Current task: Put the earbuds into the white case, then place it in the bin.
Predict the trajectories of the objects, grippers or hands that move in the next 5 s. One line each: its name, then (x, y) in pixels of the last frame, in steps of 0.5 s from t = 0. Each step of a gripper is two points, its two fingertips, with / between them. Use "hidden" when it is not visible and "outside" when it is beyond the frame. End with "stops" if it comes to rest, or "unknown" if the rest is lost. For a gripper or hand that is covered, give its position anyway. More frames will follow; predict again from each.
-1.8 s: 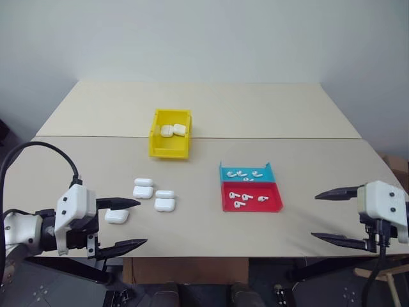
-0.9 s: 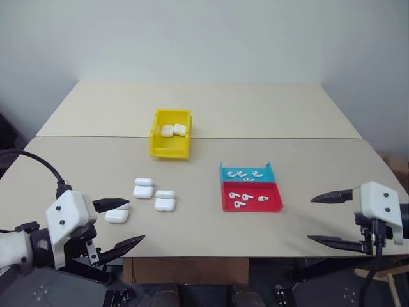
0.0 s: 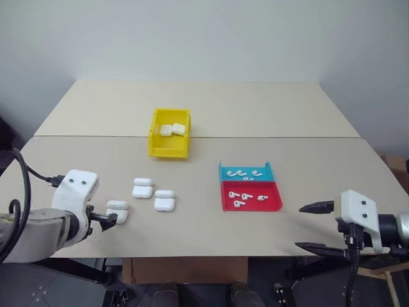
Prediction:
white earbud charging case: (117, 212) (117, 212) (117, 212) (117, 212) (117, 212) (117, 212) (117, 212) (115, 212) (115, 210) (142, 206) (169, 203)
left gripper: (93, 209)/(118, 216) (101, 206)/(125, 208) (105, 207)/(129, 208) (106, 211)/(131, 213) (109, 207)/(135, 207) (108, 209)/(133, 209) (105, 213)/(130, 214) (104, 216)/(128, 216) (105, 214)/(129, 216) (133, 205)/(155, 215) (162, 196)/(181, 215)
right gripper: (298, 210)/(295, 244) (298, 219)/(294, 252) (297, 223)/(291, 256) (297, 224)/(291, 256) (298, 223)/(291, 256) (297, 224)/(290, 256) (297, 224)/(288, 256) (297, 224)/(288, 256) (297, 223)/(288, 256) (283, 205)/(274, 236) (270, 187)/(261, 217)

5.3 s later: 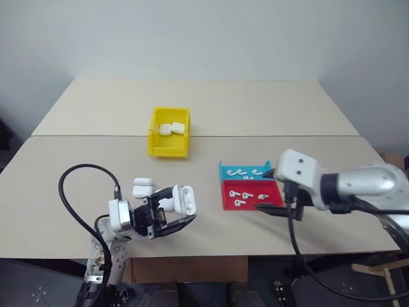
white earbud charging case: (185, 200) (185, 199) (185, 200) (181, 203) (181, 205) (180, 208) (180, 210) (180, 211) (181, 210) (183, 207) (192, 186)
white earbud: (247, 196) (246, 195) (245, 195) (245, 195) (245, 195) (245, 195) (244, 193) (243, 192) (243, 191) (244, 186) (248, 159)
left gripper: (179, 190)/(197, 215) (180, 188)/(197, 215) (181, 189)/(196, 217) (177, 192)/(193, 220) (176, 194)/(191, 223) (176, 197)/(191, 225) (176, 199)/(191, 227) (177, 199)/(191, 227) (177, 199)/(191, 227) (179, 196)/(193, 224) (187, 176)/(204, 205)
right gripper: (262, 176)/(253, 205) (260, 182)/(254, 205) (260, 187)/(258, 202) (257, 189)/(257, 203) (255, 189)/(256, 202) (247, 187)/(249, 197) (245, 187)/(246, 196) (243, 188)/(245, 195) (243, 188)/(244, 194) (243, 182)/(244, 189) (247, 154)/(244, 164)

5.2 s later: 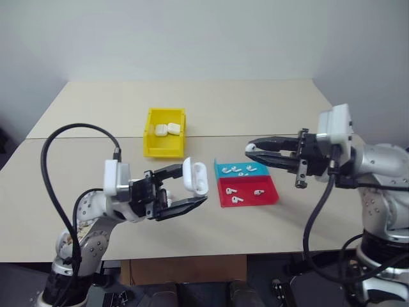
white earbud charging case: (196, 177) (205, 174) (208, 174) (209, 175) (209, 176) (198, 184) (180, 202) (175, 212) (179, 212) stops
white earbud: (250, 148) (239, 139) (223, 151) (215, 159) (215, 165) (203, 176) (184, 194) (180, 203) (183, 203) stops
left gripper: (190, 168)/(208, 198) (200, 165)/(218, 196) (203, 166)/(220, 198) (203, 167)/(221, 199) (203, 168)/(221, 200) (193, 175)/(209, 206) (175, 191)/(190, 222) (171, 200)/(185, 231) (175, 200)/(189, 231) stops
right gripper: (249, 143)/(245, 153) (236, 131)/(233, 146) (219, 142)/(217, 157) (211, 151)/(210, 165) (211, 154)/(210, 170) (229, 146)/(228, 161) (244, 145)/(243, 158) (248, 156)/(249, 165) (248, 161)/(249, 169) (246, 162)/(247, 169) (244, 162)/(246, 169)

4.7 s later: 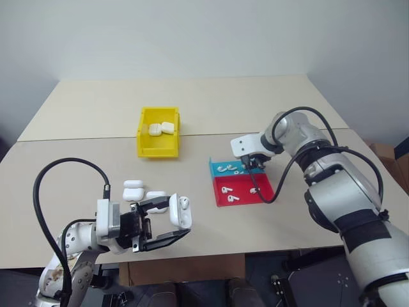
white earbud charging case: (181, 212) (181, 211) (181, 212) (182, 212) (183, 212) (183, 212) (183, 212) (190, 195) (197, 174) (205, 171) (212, 169)
white earbud: (185, 203) (185, 203) (185, 203) (186, 203) (187, 204) (187, 204) (187, 203) (194, 187) (202, 166) (209, 164) (216, 161)
white earbud: (247, 167) (247, 167) (247, 167) (247, 167) (247, 167) (247, 167) (247, 167) (258, 138) (272, 102) (253, 126) (234, 149)
left gripper: (177, 200)/(191, 230) (177, 200)/(191, 229) (178, 200)/(192, 230) (178, 200)/(192, 230) (179, 201)/(193, 230) (180, 201)/(194, 230) (180, 200)/(194, 230) (185, 185)/(200, 214) (192, 165)/(209, 195) (200, 164)/(216, 192) (207, 162)/(223, 190)
right gripper: (245, 162)/(246, 169) (244, 163)/(245, 170) (244, 163)/(245, 170) (244, 164)/(245, 170) (244, 164)/(245, 170) (244, 165)/(245, 170) (244, 165)/(245, 170) (257, 135)/(256, 141) (273, 97)/(269, 104) (255, 120)/(250, 129) (236, 143)/(232, 153)

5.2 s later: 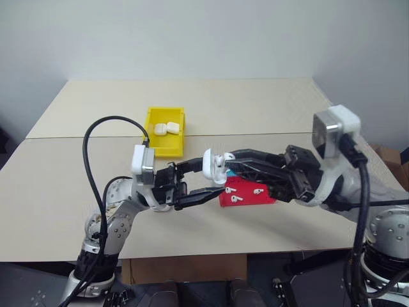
white earbud charging case: (215, 168) (215, 168) (216, 168) (217, 169) (218, 166) (221, 163) (222, 162) (222, 162) (221, 159) (214, 147) hidden
white earbud: (219, 161) (219, 161) (221, 161) (222, 162) (223, 159) (226, 157) (226, 156) (226, 156) hidden hidden hidden
white earbud: (227, 159) (224, 165) (223, 171) (222, 177) (223, 173) (227, 169) (227, 167) (227, 168) hidden hidden hidden
left gripper: (210, 162)/(226, 189) (211, 162)/(226, 189) (211, 163)/(226, 190) (212, 163)/(227, 191) (214, 160)/(228, 186) (217, 156)/(231, 181) (218, 155)/(231, 179) (218, 156)/(230, 179) (216, 152)/(229, 176) (208, 139)/(223, 163) (184, 131)/(200, 145)
right gripper: (228, 153)/(224, 163) (228, 157)/(224, 170) (229, 161)/(227, 176) (231, 164)/(230, 182) (236, 117)/(235, 125) (202, 122)/(202, 124) (203, 142)/(204, 144) (213, 148)/(214, 151) (225, 149)/(226, 151) (243, 134)/(243, 136) (257, 134)/(257, 136)

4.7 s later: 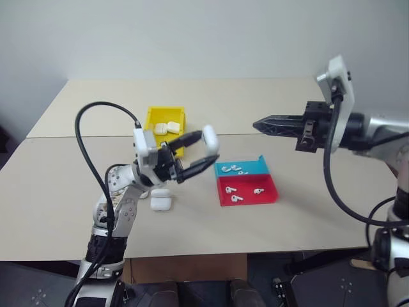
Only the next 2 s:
white earbud charging case: (210, 141) hidden hidden (160, 141) (162, 141)
left gripper: (203, 133)/(219, 155) (170, 130)/(188, 138) (153, 127)/(179, 129) (156, 128)/(180, 141) (153, 148)/(170, 171)
right gripper: (253, 123)/(253, 126) (259, 141)/(259, 143) (261, 149)/(261, 151) (272, 168)/(272, 171) (291, 186)/(291, 188)

